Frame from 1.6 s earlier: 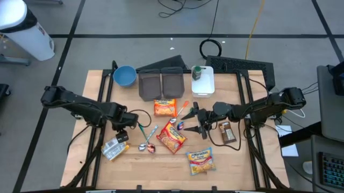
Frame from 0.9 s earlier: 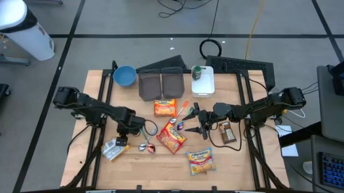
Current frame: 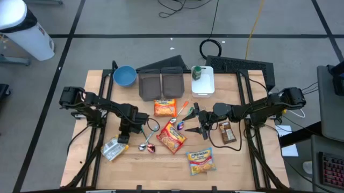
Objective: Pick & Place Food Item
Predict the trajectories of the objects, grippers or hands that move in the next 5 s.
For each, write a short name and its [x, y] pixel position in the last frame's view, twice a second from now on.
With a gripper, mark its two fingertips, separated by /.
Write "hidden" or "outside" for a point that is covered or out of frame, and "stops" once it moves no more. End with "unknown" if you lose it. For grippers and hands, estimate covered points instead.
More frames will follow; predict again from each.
silver and yellow snack packet: [114, 148] [114, 148] [114, 149] [114, 149] [114, 150] [118, 149] [128, 140] [138, 125] [143, 114] [145, 111] [148, 109]
robot's left gripper: [122, 138]/[122, 142] [122, 138]/[122, 140] [121, 138]/[121, 141] [120, 140]/[119, 142] [120, 142]/[120, 143] [120, 141]/[120, 141] [132, 130]/[132, 130] [134, 118]/[134, 118] [139, 108]/[139, 108] [144, 103]/[144, 103] [146, 102]/[146, 102]
robot's right gripper: [185, 130]/[182, 121] [185, 130]/[182, 121] [186, 131]/[184, 121] [186, 130]/[184, 121] [186, 130]/[184, 121] [186, 129]/[184, 120] [185, 128]/[184, 118] [185, 127]/[184, 117] [183, 119]/[183, 110] [173, 111]/[175, 102] [161, 109]/[163, 101]

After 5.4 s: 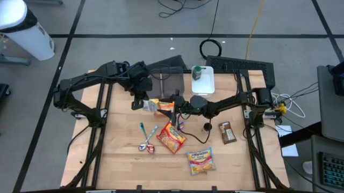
silver and yellow snack packet: [151, 106] [155, 107] [157, 108] [158, 106] [159, 106] [159, 107] [160, 108] [160, 106] [161, 105] [161, 105] [167, 108]
robot's left gripper: [149, 99]/[149, 99] [152, 102]/[152, 102] [154, 102]/[154, 102] [155, 101]/[155, 101] [155, 100]/[155, 100] [155, 101]/[155, 101] [155, 101]/[155, 101] [156, 100]/[156, 101] [155, 95]/[155, 99] [154, 86]/[153, 95] [162, 89]/[161, 99]
robot's right gripper: [157, 109]/[159, 100] [158, 103]/[160, 94] [158, 105]/[160, 96] [158, 106]/[160, 97] [158, 104]/[160, 98] [158, 103]/[159, 98] [159, 102]/[159, 99] [159, 101]/[159, 101] [159, 101]/[159, 101] [161, 100]/[161, 100] [170, 102]/[170, 102]

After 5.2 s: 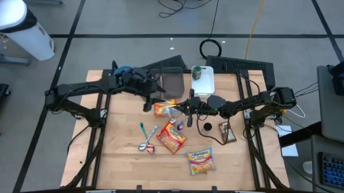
silver and yellow snack packet: [171, 110] [172, 109] [173, 105] [173, 105] [173, 105] [172, 103] [171, 102] [170, 100] [171, 90] [172, 78] [173, 66]
robot's left gripper: [166, 92]/[165, 101] [169, 95]/[167, 104] [168, 93]/[166, 102] [170, 93]/[169, 102] [172, 94]/[172, 103] [172, 94]/[171, 100] [172, 97]/[172, 97] [171, 96]/[171, 96] [166, 82]/[166, 83] [171, 64]/[171, 64] [172, 62]/[172, 62]
robot's right gripper: [173, 105]/[173, 105] [174, 105]/[174, 105] [174, 99]/[174, 99] [173, 99]/[173, 99] [173, 99]/[173, 99] [173, 99]/[173, 99] [173, 99]/[173, 99] [173, 100]/[174, 98] [177, 101]/[180, 90] [181, 101]/[184, 90] [189, 101]/[193, 92]

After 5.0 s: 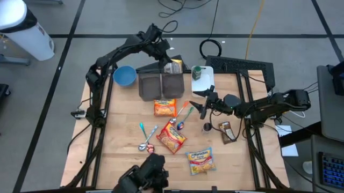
robot's left gripper: [172, 62]/[172, 62] [171, 62]/[171, 62] [171, 65]/[171, 65] [173, 64]/[173, 64] [172, 65]/[172, 65] [173, 67]/[173, 67] [173, 65]/[173, 66] [171, 63]/[173, 67] [172, 53]/[174, 58] [172, 51]/[176, 55] [172, 59]/[173, 66]

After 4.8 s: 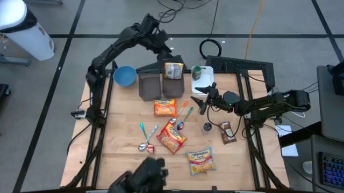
robot's left gripper: [171, 53]/[173, 58] [166, 74]/[166, 82] [150, 91]/[149, 99] [148, 99]/[147, 106] [148, 97]/[147, 105] [148, 98]/[146, 105] [146, 104]/[144, 112] [144, 114]/[143, 121] [143, 124]/[142, 133] [145, 137]/[143, 146] [142, 147]/[141, 155]
robot's right gripper: [191, 96]/[194, 88] [191, 96]/[194, 89] [190, 98]/[194, 92] [188, 98]/[192, 93] [187, 98]/[191, 92] [187, 98]/[191, 92] [187, 98]/[191, 92] [187, 98]/[191, 92] [187, 98]/[191, 92] [187, 99]/[191, 93] [187, 105]/[190, 99]

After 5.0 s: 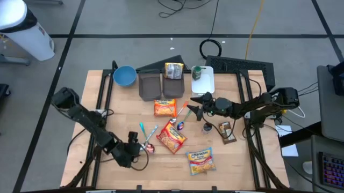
silver spoon with pale blue handle: [148, 139] [148, 139] [148, 139] [148, 138] [149, 137] [149, 136] [150, 135] [148, 137] [141, 139] [138, 135] [140, 128]
copper spoon with teal handle: [147, 138] [147, 138] [147, 138] [147, 137] [148, 137] [148, 136] [149, 135] [147, 137] [140, 134] [138, 127] [139, 122]
robot's left gripper: [142, 147]/[141, 155] [143, 143]/[141, 151] [142, 140]/[141, 148] [142, 140]/[141, 148] [142, 140]/[141, 147] [142, 142]/[141, 146] [142, 143]/[142, 143] [140, 145]/[140, 145] [128, 144]/[128, 144] [125, 146]/[125, 146] [127, 140]/[127, 141]

